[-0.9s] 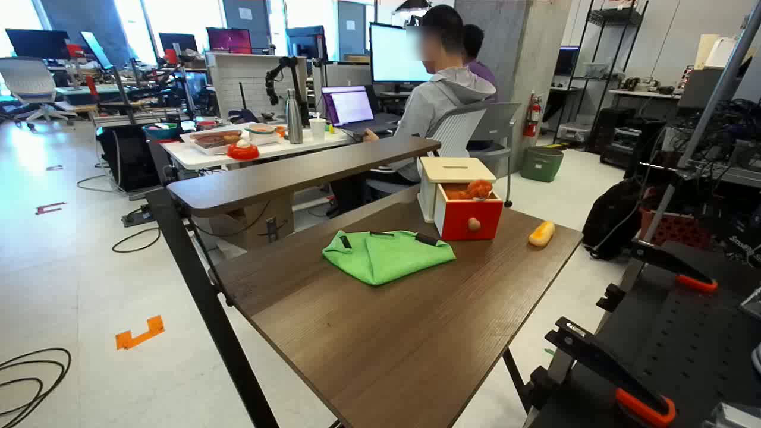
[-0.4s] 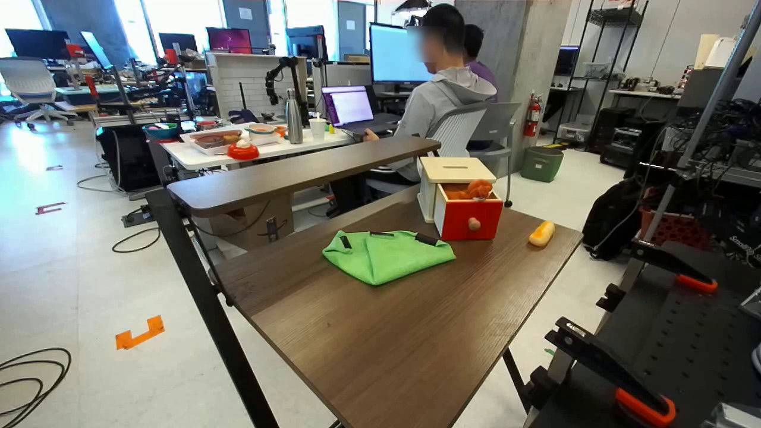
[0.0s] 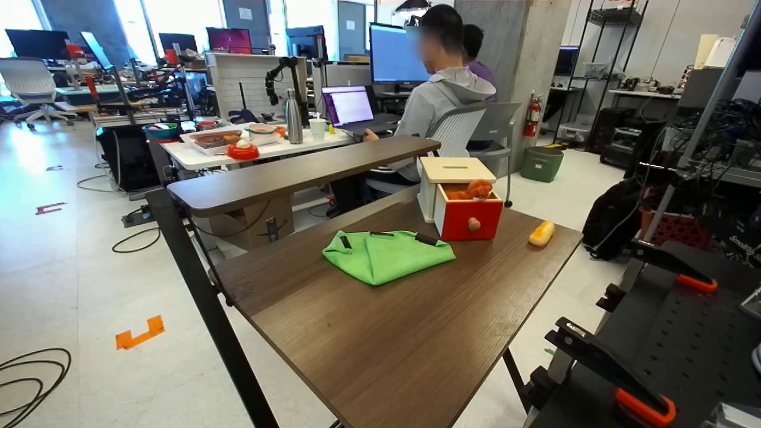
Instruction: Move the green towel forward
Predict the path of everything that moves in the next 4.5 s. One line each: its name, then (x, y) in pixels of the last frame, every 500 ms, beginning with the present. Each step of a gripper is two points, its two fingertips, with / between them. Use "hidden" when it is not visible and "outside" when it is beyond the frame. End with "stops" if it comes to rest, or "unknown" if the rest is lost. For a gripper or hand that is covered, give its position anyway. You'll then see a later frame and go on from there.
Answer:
green towel: (386, 254) (386, 254) (386, 254) (386, 254) (386, 254) (387, 255) (389, 263) (399, 279) (414, 300) (433, 324)
gripper: outside (582, 152)/(528, 155) (477, 175)/(423, 172) (429, 185)/(381, 179) (416, 216)/(373, 213) (409, 243)/(367, 243) (414, 260)/(371, 264) (424, 282)/(378, 291) (439, 298)/(392, 311) (460, 318)/(411, 340)

